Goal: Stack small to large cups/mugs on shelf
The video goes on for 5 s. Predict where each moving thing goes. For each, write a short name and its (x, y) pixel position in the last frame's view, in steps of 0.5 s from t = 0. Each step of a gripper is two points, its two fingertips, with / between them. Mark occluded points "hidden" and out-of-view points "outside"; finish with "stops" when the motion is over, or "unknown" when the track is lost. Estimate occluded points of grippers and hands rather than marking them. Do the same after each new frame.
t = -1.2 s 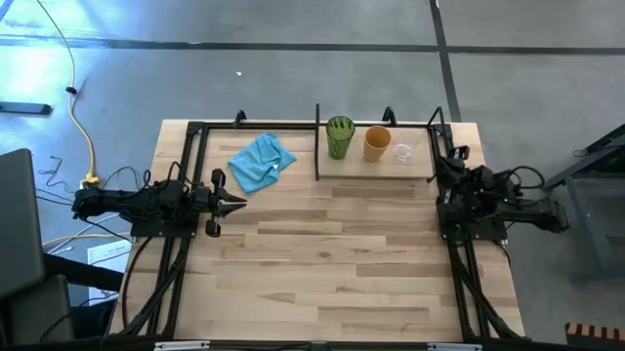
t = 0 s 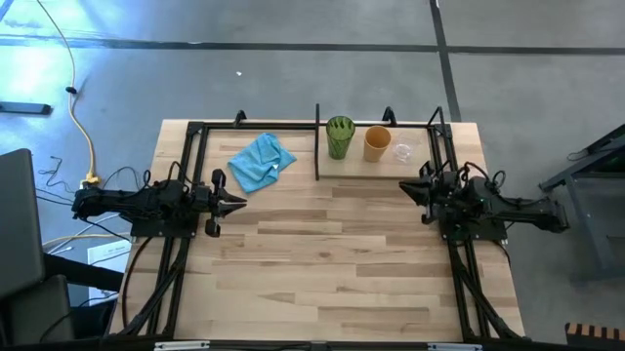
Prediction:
robot's right gripper: (399, 185)/(399, 184) (392, 193)/(392, 191) (392, 200)/(392, 199) stops

